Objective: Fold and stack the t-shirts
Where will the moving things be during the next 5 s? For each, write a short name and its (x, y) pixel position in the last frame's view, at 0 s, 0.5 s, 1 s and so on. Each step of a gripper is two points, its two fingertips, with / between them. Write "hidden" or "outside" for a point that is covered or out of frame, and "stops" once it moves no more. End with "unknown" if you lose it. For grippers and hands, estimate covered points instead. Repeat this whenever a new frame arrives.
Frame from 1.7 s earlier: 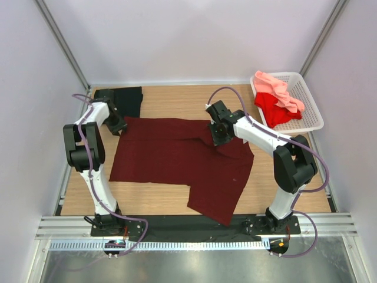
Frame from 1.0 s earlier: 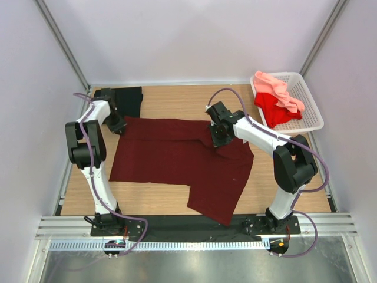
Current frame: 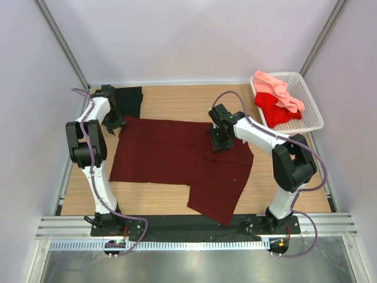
robot's left gripper: (116, 134)/(123, 131) (156, 129)/(163, 126) (146, 130)/(153, 127) (146, 131)/(152, 127) stops
robot's right gripper: (216, 152)/(220, 151) (241, 149)/(245, 149) (239, 134)/(244, 136) (237, 134)/(238, 135) (242, 136)/(242, 136) (246, 142)/(246, 142) (243, 140)/(246, 142) (238, 136)/(243, 139) (242, 138)/(242, 138) (245, 147)/(245, 147) (246, 147)/(249, 150)

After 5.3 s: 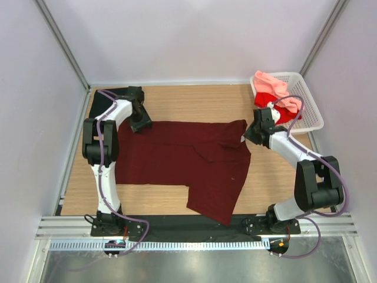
robot's left gripper: (141, 132)/(150, 128) (137, 134)/(145, 129) (136, 134)/(144, 128) (126, 126)/(136, 119) (144, 142)/(154, 136) (132, 147)/(141, 139) (132, 147)/(141, 139) (131, 148)/(140, 140) (125, 150)/(134, 142) (115, 163)/(122, 153) (110, 173)/(115, 162)
robot's right gripper: (245, 135)/(248, 138) (240, 131)/(242, 132) (244, 131)/(246, 132) (242, 127)/(247, 129) (209, 150)/(215, 149) (204, 157)/(209, 155) (206, 153)/(206, 153) (202, 154)/(202, 154) (200, 160)/(205, 158) (217, 203)/(224, 199) (219, 215)/(227, 211)

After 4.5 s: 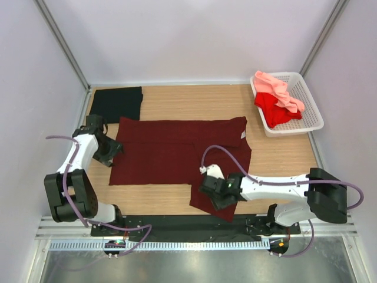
maroon t-shirt: (190, 160) (190, 160) (190, 160) (190, 160) (190, 159) (189, 158) (187, 153) (185, 145) (185, 144) (184, 142) (183, 141)
robot's left gripper: (115, 164)/(121, 154) (110, 173)/(115, 162) (114, 182)/(118, 172) (112, 187)/(116, 177) (114, 187)/(116, 183) (115, 177)/(115, 177) (110, 168)/(110, 168) (112, 152)/(112, 152) (118, 146)/(118, 146) stops
robot's right gripper: (217, 205)/(225, 201) (220, 215)/(228, 211) (225, 220)/(232, 216) (230, 216)/(230, 216) (230, 208)/(230, 208) (230, 205)/(230, 205) (233, 177)/(233, 177) (234, 150)/(234, 150) (234, 138)/(234, 138) (231, 131)/(231, 131) (231, 121)/(231, 121)

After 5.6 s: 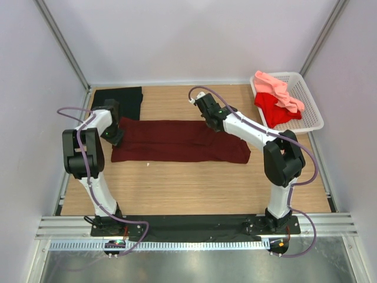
maroon t-shirt: (183, 140) (183, 140) (183, 140) (183, 140) (183, 140) (183, 140) (183, 141) (183, 148) stops
robot's left gripper: (117, 146)/(117, 146) (115, 147)/(117, 144) (105, 148)/(112, 140) (116, 166)/(122, 159) (115, 168)/(121, 161) (114, 164)/(118, 159) (114, 160)/(114, 160) (109, 166)/(111, 163) (122, 147)/(129, 141) (170, 143)/(177, 139) (186, 150)/(194, 146)
robot's right gripper: (225, 118)/(225, 118) (224, 116)/(224, 116) (227, 119)/(228, 117) (234, 135)/(244, 135) (243, 157)/(251, 162) (242, 159)/(249, 163) (249, 160)/(249, 160) (252, 168)/(253, 168) (241, 148)/(248, 151) (228, 125)/(235, 128) (225, 120)/(231, 123)

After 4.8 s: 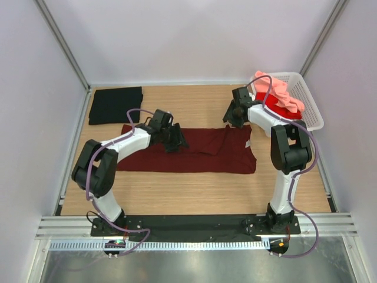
robot's left gripper: (181, 150)/(188, 146) (196, 152)/(204, 150) (209, 149)/(215, 152) (208, 148)/(214, 153) (202, 142)/(208, 146) (193, 137)/(200, 140) (211, 144)/(215, 148) (213, 146)/(217, 150) (214, 150)/(215, 152) (211, 145)/(211, 145) (212, 146)/(215, 148)
robot's right gripper: (225, 122)/(232, 125) (226, 122)/(231, 125) (236, 120)/(242, 123) (241, 120)/(247, 123) (240, 119)/(246, 123) (237, 123)/(243, 126) (237, 123)/(243, 126) (237, 123)/(243, 126) (237, 123)/(243, 126) (235, 124)/(241, 127) (234, 122)/(239, 125)

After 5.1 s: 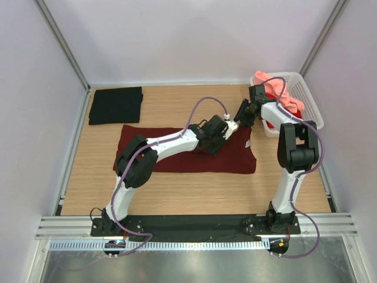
robot's left gripper: (214, 148)/(217, 151) (216, 149)/(218, 151) (216, 150)/(217, 152) (214, 151)/(216, 152) (214, 151)/(214, 151) (208, 136)/(208, 136) (203, 129)/(203, 129) (198, 131)/(201, 133) (175, 128)/(183, 129) (153, 156)/(162, 154) (150, 144)/(161, 141)
robot's right gripper: (234, 122)/(239, 125) (234, 122)/(239, 125) (234, 122)/(240, 125) (234, 122)/(240, 125) (234, 122)/(240, 125) (233, 121)/(239, 125) (229, 118)/(236, 120) (228, 123)/(234, 125) (236, 141)/(241, 143) (249, 168)/(255, 170) (251, 148)/(259, 152)

